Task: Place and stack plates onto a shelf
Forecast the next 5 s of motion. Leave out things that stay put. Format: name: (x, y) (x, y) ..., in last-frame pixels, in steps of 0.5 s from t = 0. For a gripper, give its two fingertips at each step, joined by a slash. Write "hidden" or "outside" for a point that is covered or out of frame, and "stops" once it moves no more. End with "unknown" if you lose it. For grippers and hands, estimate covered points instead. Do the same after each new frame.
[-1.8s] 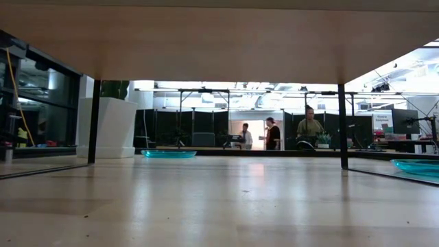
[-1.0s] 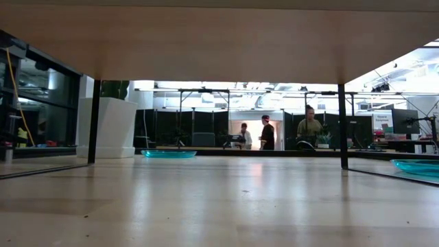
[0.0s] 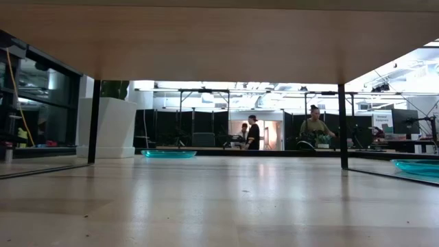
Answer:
left gripper: outside outside outside outside outside outside outside outside outside (197, 126)/(163, 106) (192, 139)/(171, 123)

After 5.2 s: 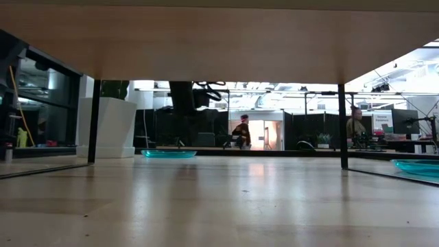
teal translucent plate: (169, 154) (169, 154) (166, 154) (166, 150) (176, 129) (185, 95) hidden hidden hidden hidden hidden
left gripper: (190, 145)/(174, 132) (194, 154)/(179, 143) (188, 157)/(180, 148) (185, 151)/(183, 146) (192, 123)/(189, 120) (198, 85)/(195, 82) outside outside outside outside outside

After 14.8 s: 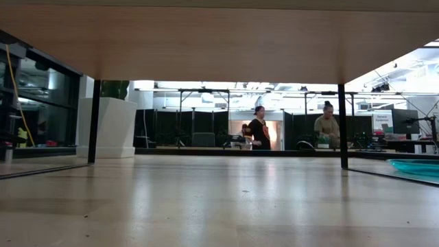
teal translucent plate: (420, 167) (421, 166) (418, 113) (416, 110) (403, 106) (380, 93) hidden hidden hidden hidden hidden

